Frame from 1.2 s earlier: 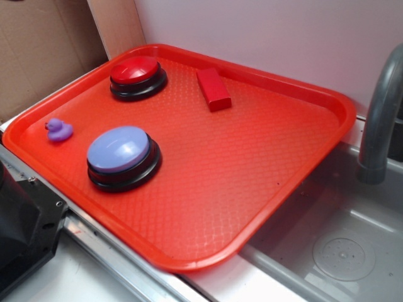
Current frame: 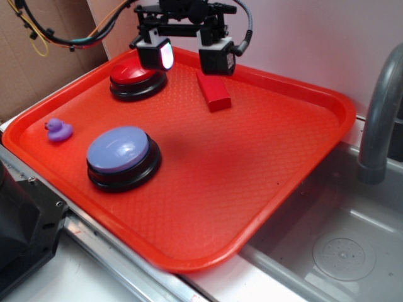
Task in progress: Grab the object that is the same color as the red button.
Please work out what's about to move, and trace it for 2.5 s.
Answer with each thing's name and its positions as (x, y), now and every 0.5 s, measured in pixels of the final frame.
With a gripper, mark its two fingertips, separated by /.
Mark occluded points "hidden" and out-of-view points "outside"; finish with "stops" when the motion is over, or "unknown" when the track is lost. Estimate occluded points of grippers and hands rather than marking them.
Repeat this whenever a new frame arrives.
red rectangular block: (213, 89) (213, 89) (213, 89) (211, 90) (207, 92) (203, 93)
robot's right gripper: (170, 70)/(218, 73) (169, 73)/(217, 74) (188, 70)/(237, 64) (184, 90)/(231, 82) (188, 102)/(232, 94) (204, 112)/(239, 105)

